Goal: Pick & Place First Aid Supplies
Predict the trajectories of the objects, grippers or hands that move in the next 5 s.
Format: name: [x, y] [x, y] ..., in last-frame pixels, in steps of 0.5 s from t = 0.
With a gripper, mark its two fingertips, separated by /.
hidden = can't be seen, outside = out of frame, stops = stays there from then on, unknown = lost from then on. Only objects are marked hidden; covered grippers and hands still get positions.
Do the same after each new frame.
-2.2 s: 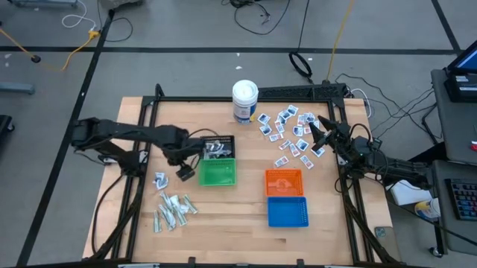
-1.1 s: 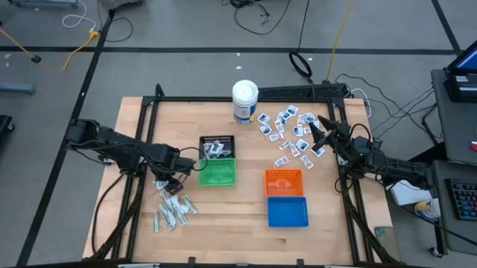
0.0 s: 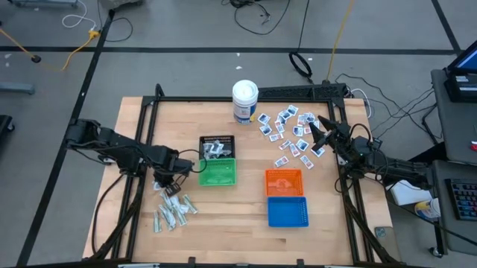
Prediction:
blue and white packet: [160, 184] [163, 177] [177, 162] [202, 148] [212, 147] [216, 148] stops
robot's left gripper: [166, 186]/[166, 187] [171, 177]/[171, 178] [179, 163]/[179, 163] [206, 147]/[206, 147] [217, 145]/[217, 145] [221, 142]/[223, 145] [214, 138]/[223, 147] [199, 147]/[209, 155] [173, 164]/[184, 171] [157, 172]/[169, 179] [152, 173]/[163, 181]

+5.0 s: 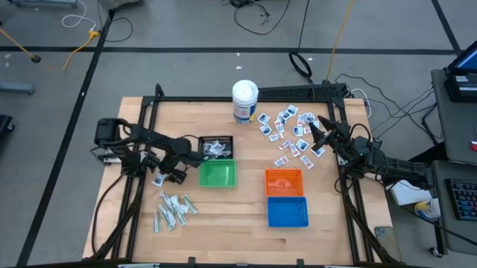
blue and white packet: [159, 179] [159, 179] [159, 179] [159, 180] [161, 184] [164, 179] [163, 169] [179, 154] [201, 146] [212, 145] [215, 146]
robot's left gripper: [152, 173]/[163, 181] [160, 180]/[171, 187] [164, 175]/[173, 179] [161, 178]/[170, 182] [166, 181]/[169, 182] [168, 176]/[169, 176] [165, 166]/[165, 166] [182, 152]/[182, 152] [208, 143]/[208, 143] [219, 144]/[219, 145] [215, 139]/[219, 148]

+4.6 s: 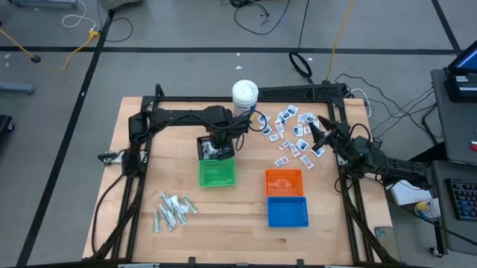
robot's left gripper: [219, 143]/[219, 145] [213, 139]/[218, 148] [210, 139]/[217, 149] [203, 155]/[213, 164] [192, 177]/[200, 188] [190, 187]/[190, 202] [195, 199]/[189, 213] [198, 202]/[191, 214] [198, 203]/[193, 211] [195, 207]/[195, 207] [194, 200]/[194, 200]

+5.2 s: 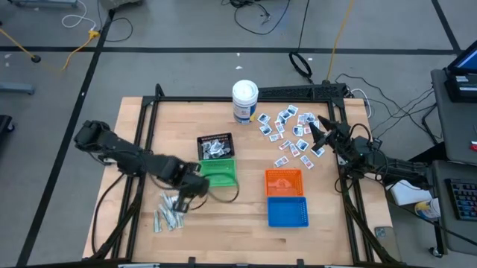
long pale green sachet: hidden [206, 170] [214, 173] [217, 173] [218, 172] hidden hidden [218, 172] stops
robot's left gripper: [197, 193]/[197, 193] [214, 171]/[214, 171] [221, 173]/[221, 174] [220, 168]/[222, 175] [216, 165]/[222, 174] [217, 169]/[220, 180] [206, 187]/[205, 199] [191, 205]/[185, 216] [185, 217]/[176, 226] stops

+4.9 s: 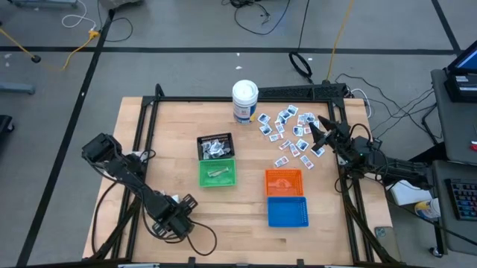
long pale green sachet: hidden hidden hidden hidden [184, 191] [196, 184] [216, 172] stops
robot's left gripper: [187, 215]/[178, 223] [186, 216]/[178, 223] [181, 221]/[181, 221] [187, 214]/[186, 214] [192, 200]/[192, 200] [205, 172]/[205, 172] [221, 168]/[221, 168] [221, 169]/[222, 172] [216, 167]/[218, 177] [201, 177]/[200, 189] [180, 187]/[176, 200]

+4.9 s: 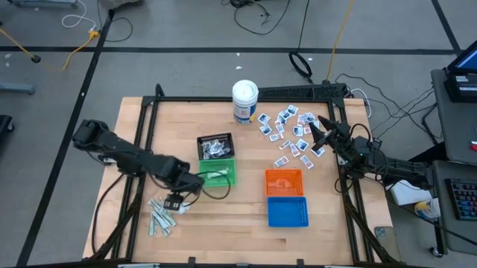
long white sachet: [177, 204] [177, 204] [177, 204] hidden hidden hidden hidden [217, 171] stops
robot's left gripper: [183, 185]/[180, 198] [179, 195]/[175, 208] [179, 194]/[175, 207] [176, 201]/[176, 203] [174, 198]/[174, 198] [173, 190]/[173, 190] [205, 172]/[205, 172] [214, 170]/[214, 170] [213, 167]/[216, 179] [198, 182]/[203, 194] [183, 194]/[187, 205]

